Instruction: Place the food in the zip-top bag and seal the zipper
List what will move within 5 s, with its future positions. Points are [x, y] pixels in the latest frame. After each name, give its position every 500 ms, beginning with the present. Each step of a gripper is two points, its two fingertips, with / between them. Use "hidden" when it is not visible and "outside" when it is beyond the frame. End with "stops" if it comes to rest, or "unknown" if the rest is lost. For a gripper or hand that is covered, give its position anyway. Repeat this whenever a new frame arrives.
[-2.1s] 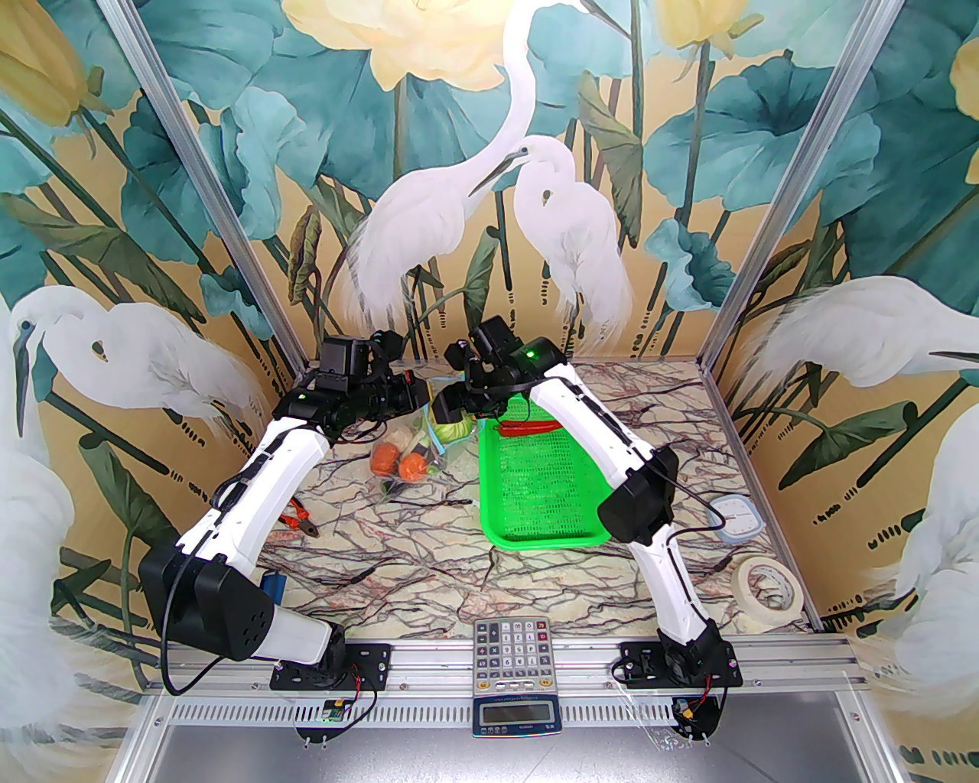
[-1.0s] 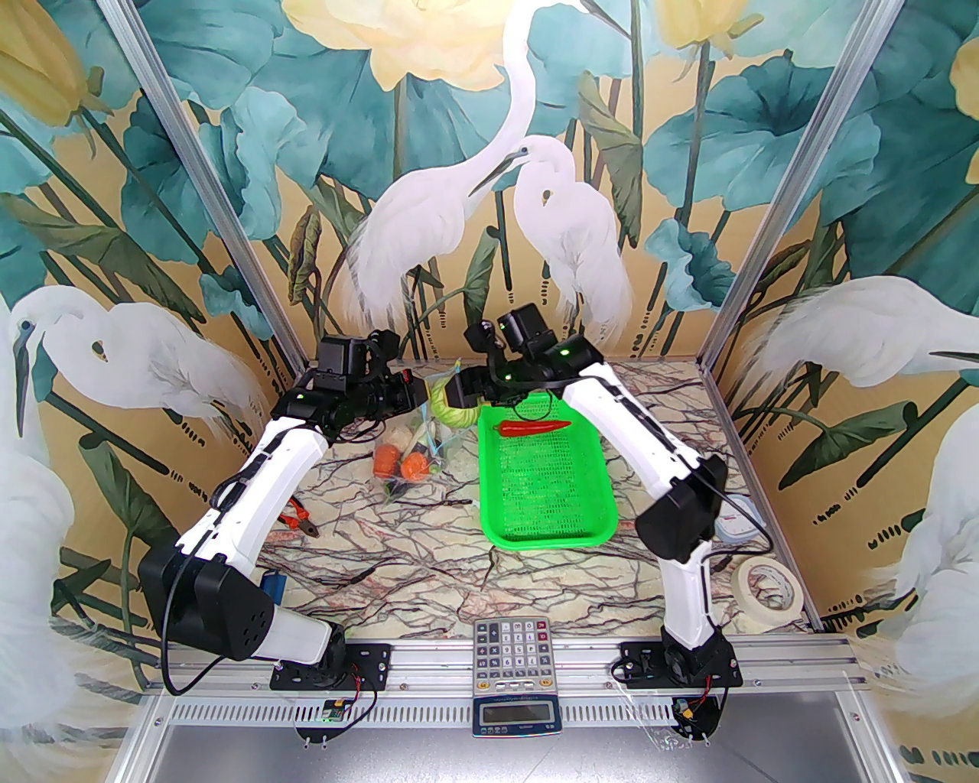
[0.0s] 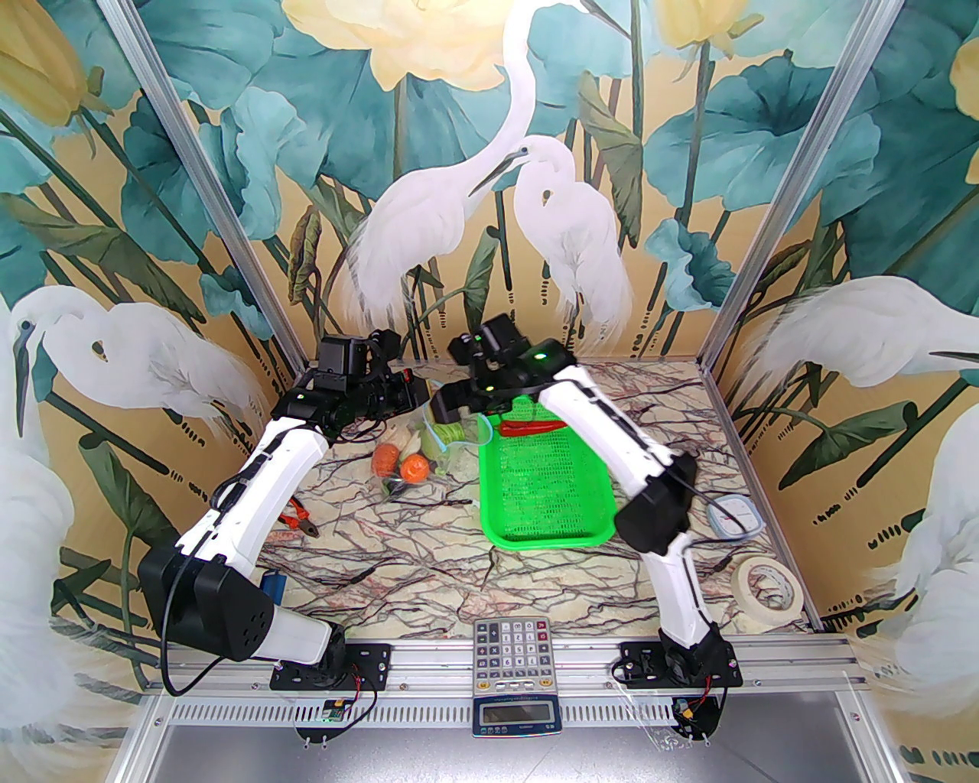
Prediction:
red chili pepper: [532, 428] [532, 428] [532, 428] [532, 428] [530, 428] [544, 426] [577, 421] [582, 423] stops
green plastic basket: [546, 469] [546, 469] [546, 469] [546, 470] [537, 470] [531, 462] [543, 447] stops
right gripper: [433, 425]/[427, 398] [482, 420]/[478, 396] [531, 415]/[529, 395] [561, 415]/[559, 397] [564, 430]/[564, 418] [585, 442]/[585, 436] [606, 454]/[603, 448] [602, 434]/[595, 419] [573, 424]/[575, 408] [556, 427]/[567, 410] [553, 431]/[570, 416]

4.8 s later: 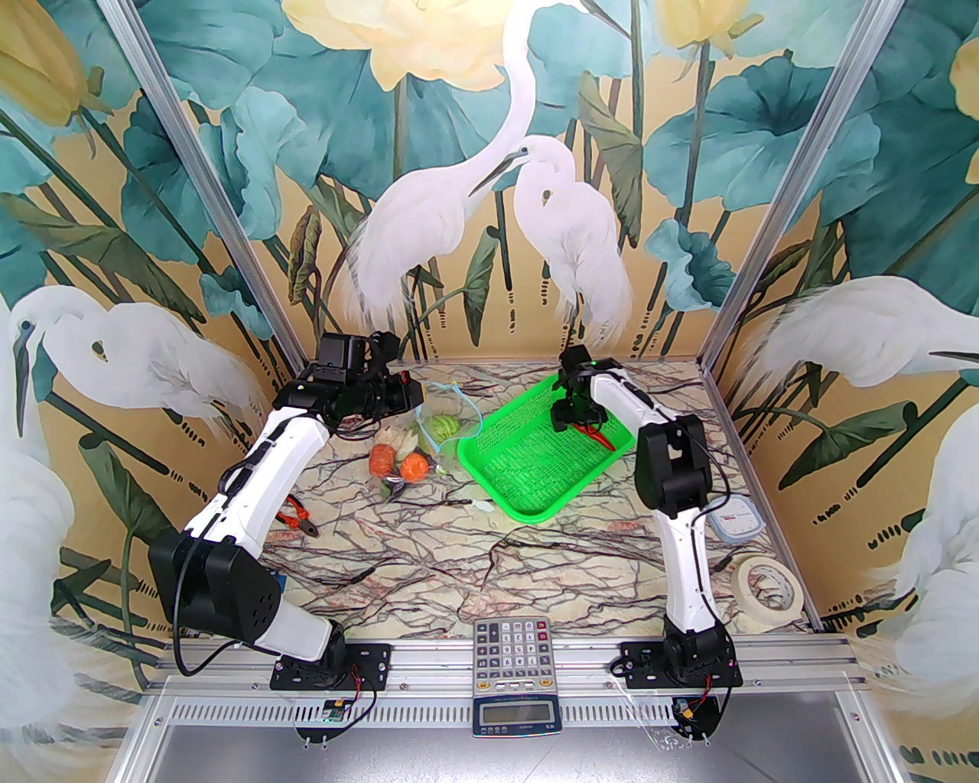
red chili pepper: [584, 427] [577, 430] [569, 434] [555, 401] [533, 365] [497, 356] [470, 359] [450, 374] [438, 394] [441, 420] [445, 433]
left gripper: [425, 399]/[425, 396] [422, 399]/[422, 396] [422, 399]/[422, 396] [423, 399]/[423, 396] [424, 398]/[424, 395] [426, 395]/[426, 392] [427, 394]/[427, 391] [425, 386]/[425, 383] [421, 374]/[421, 371] [414, 367]/[414, 364] [413, 366]/[413, 362]
right gripper: [554, 431]/[569, 414] [551, 430]/[572, 419] [556, 430]/[571, 423] [546, 398]/[556, 390] [526, 365]/[531, 354] [490, 359]/[493, 348] [461, 364]/[464, 354] [442, 384]/[446, 372] [429, 407]/[436, 395] [420, 409]/[434, 388] [442, 397]/[447, 372]

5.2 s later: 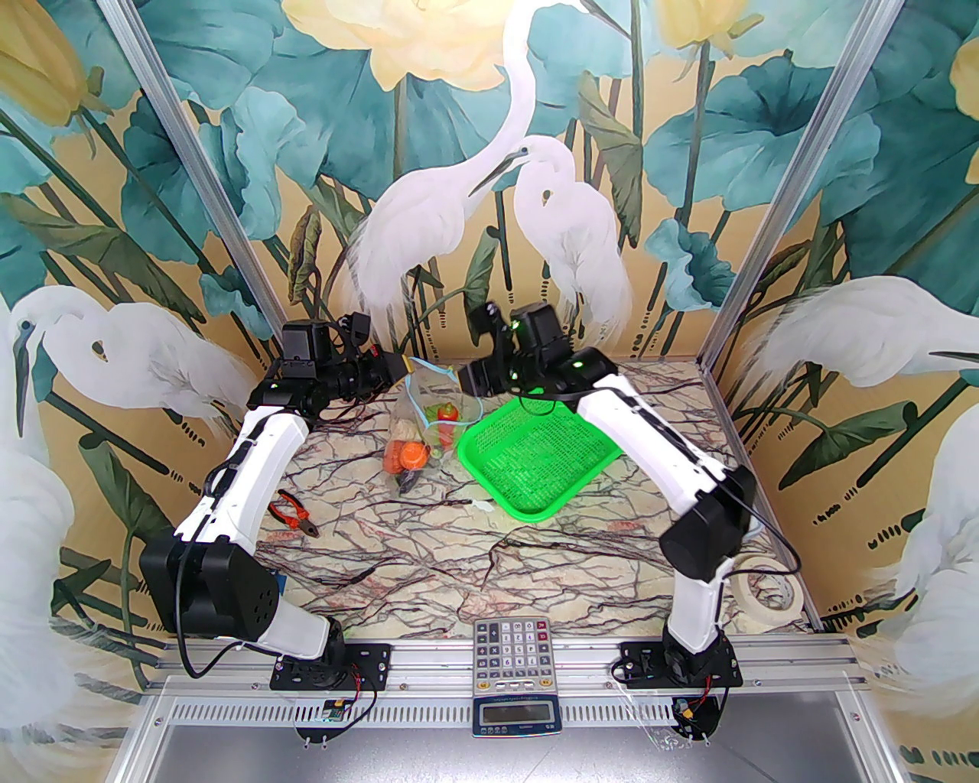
reddish-brown potato: [395, 457] [395, 458] [400, 458] [408, 456] stops
dark purple eggplant: [407, 474] [407, 475] [418, 480] [435, 485] stops
white radish: [410, 434] [414, 437] [433, 439] [452, 435] stops
left gripper: [413, 366]/[413, 362] [412, 369]/[412, 366] [412, 376]/[412, 373] [415, 387]/[414, 381] [419, 407]/[418, 392] [423, 429]/[425, 411] [425, 437]/[428, 419] [424, 433]/[426, 414] [422, 428]/[422, 408] [430, 432]/[431, 415] [420, 422]/[422, 417]
right gripper: [459, 391]/[456, 369] [463, 410]/[460, 393] [447, 391]/[446, 384] [425, 376]/[425, 371] stops

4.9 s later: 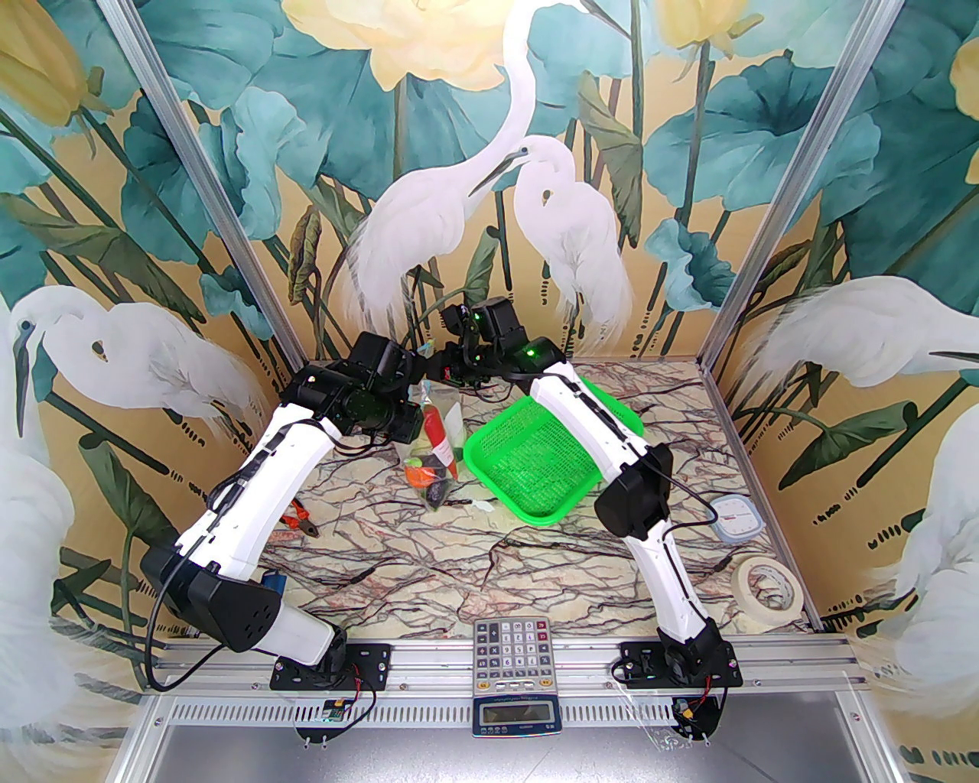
red chili pepper: [439, 440] [431, 433] [431, 448] [438, 437] [450, 453] [451, 444] [444, 442] [432, 445] [421, 448] [426, 451] [431, 451]
round orange fruit: [419, 474] [407, 466] [395, 474] [399, 469] [408, 488] [410, 481] [408, 473] [403, 464] [399, 455] stops
reddish-brown potato: [415, 460] [404, 460] [395, 469] [398, 473] [407, 495] [408, 490] [406, 483] [403, 474] [399, 465] [405, 462] [407, 462]
dark purple eggplant: [438, 486] [422, 480] [402, 492] [411, 488] [422, 508] [422, 502] [419, 492] [412, 480] [406, 467] [410, 455] [413, 453]
white radish: [453, 436] [447, 445] [441, 474] [441, 463] [447, 488] [449, 479] [448, 473] [446, 467] [443, 462] stops
left gripper: [424, 424]/[425, 417] [407, 417]/[408, 413] [392, 407]/[392, 402] [410, 398]/[410, 393] [419, 407]/[419, 402] [419, 398]/[419, 393] [409, 395]/[409, 391] [391, 397]/[391, 392] [374, 399]/[374, 394] stops
right gripper: [422, 372]/[422, 367] [427, 369]/[427, 364] [496, 359]/[497, 344] [480, 379]/[480, 366] [467, 367]/[468, 355] [458, 364]/[459, 355] [454, 366]/[456, 359] [454, 373]/[455, 367] [454, 380]/[455, 375] [458, 378]/[458, 373] [453, 381]/[459, 368]

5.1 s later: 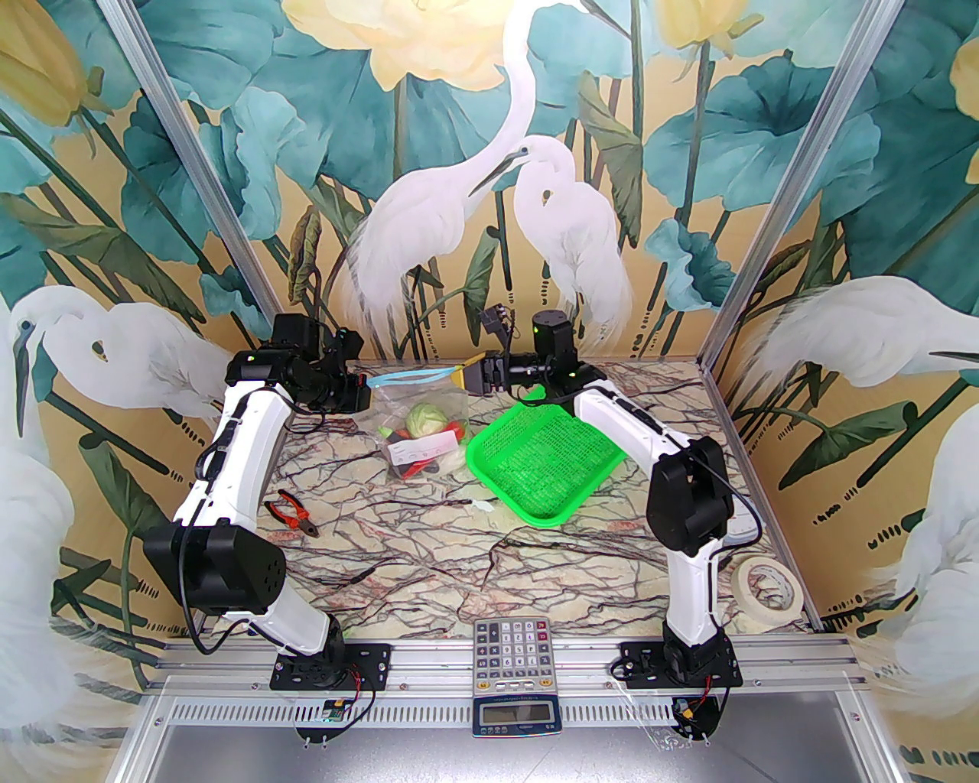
left gripper: [375, 396]/[375, 391] [370, 396]/[370, 391] [368, 389]/[367, 380] [366, 382]/[365, 369] [376, 374]/[375, 357] [428, 367]/[427, 352] [444, 381]/[444, 366] [451, 386]/[452, 373] [451, 384]/[453, 376] [448, 381]/[449, 377] [442, 379]/[444, 375]

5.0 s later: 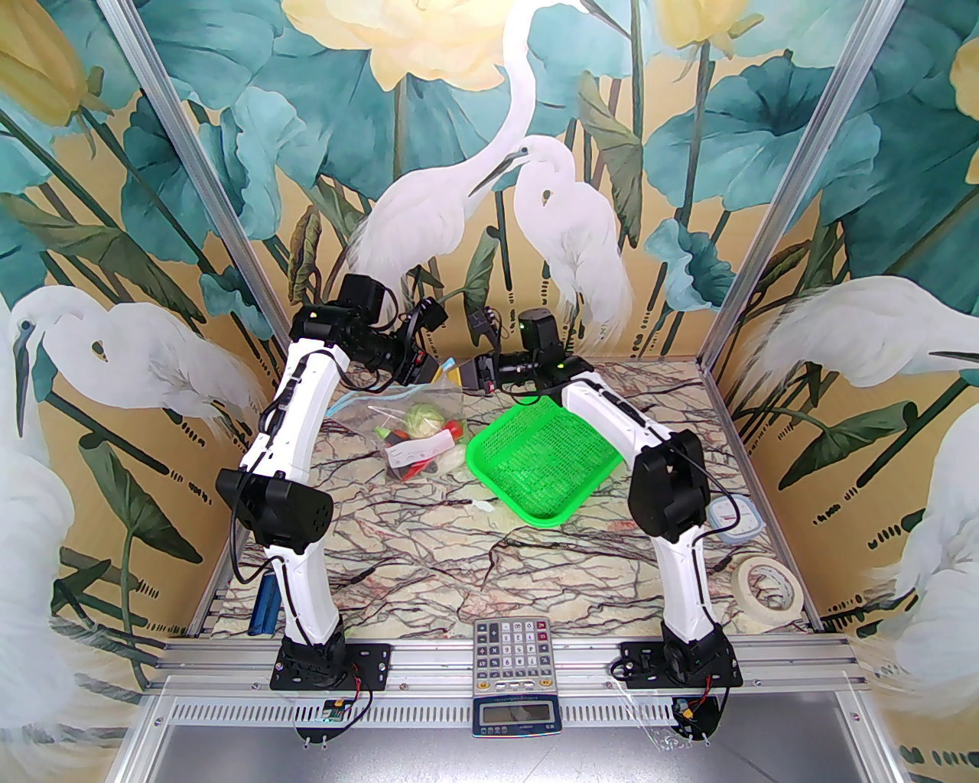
clear zip-top bag: [408, 421] [412, 419] [414, 419] [415, 419] [415, 419] [415, 420] [415, 421] [408, 425] [398, 460] [406, 439] [413, 427]
green cabbage: [424, 422] [426, 420] [427, 419] [427, 419] [427, 419] [428, 420] [427, 421] [421, 424] [410, 463] [415, 444] [419, 432]
red chili pepper: [433, 450] [435, 447] [436, 447] [436, 447] [436, 447] [437, 447] [436, 448] [428, 451] [418, 497] [416, 454] [416, 427]
round orange fruit: [404, 448] [406, 446] [407, 445] [407, 445] [407, 445] [407, 445] [405, 445] [398, 450] [384, 492] [386, 469] [386, 454]
reddish-brown potato: [405, 460] [408, 459] [408, 459] [408, 459] [408, 459] [408, 459] [407, 459] [399, 463] [385, 502] [393, 468] [398, 447]
dark purple eggplant: [418, 451] [420, 450] [421, 450] [421, 450] [421, 450] [421, 451] [419, 450] [410, 454] [393, 497] [391, 480] [389, 466]
white radish: [450, 457] [452, 456] [453, 456] [453, 456] [453, 456] [453, 456] [451, 456] [445, 462] [434, 512] [429, 480] [424, 460]
left gripper: [442, 379]/[444, 375] [429, 381]/[431, 376] [411, 383]/[412, 379] [396, 386]/[397, 382] [382, 390]/[383, 385] [370, 394]/[371, 390] [358, 401]/[358, 387] [346, 413]/[346, 396] [327, 442]/[327, 424] [355, 405]/[354, 390] [376, 382]/[374, 369]
right gripper: [450, 378]/[451, 372] [456, 375]/[456, 369] [460, 375]/[460, 369] [462, 376]/[462, 370] [463, 376]/[463, 371] [464, 376]/[464, 372] [465, 378]/[465, 373] [454, 382]/[454, 378] [450, 408]/[450, 402] [454, 385]/[455, 378] [466, 362]/[468, 349]

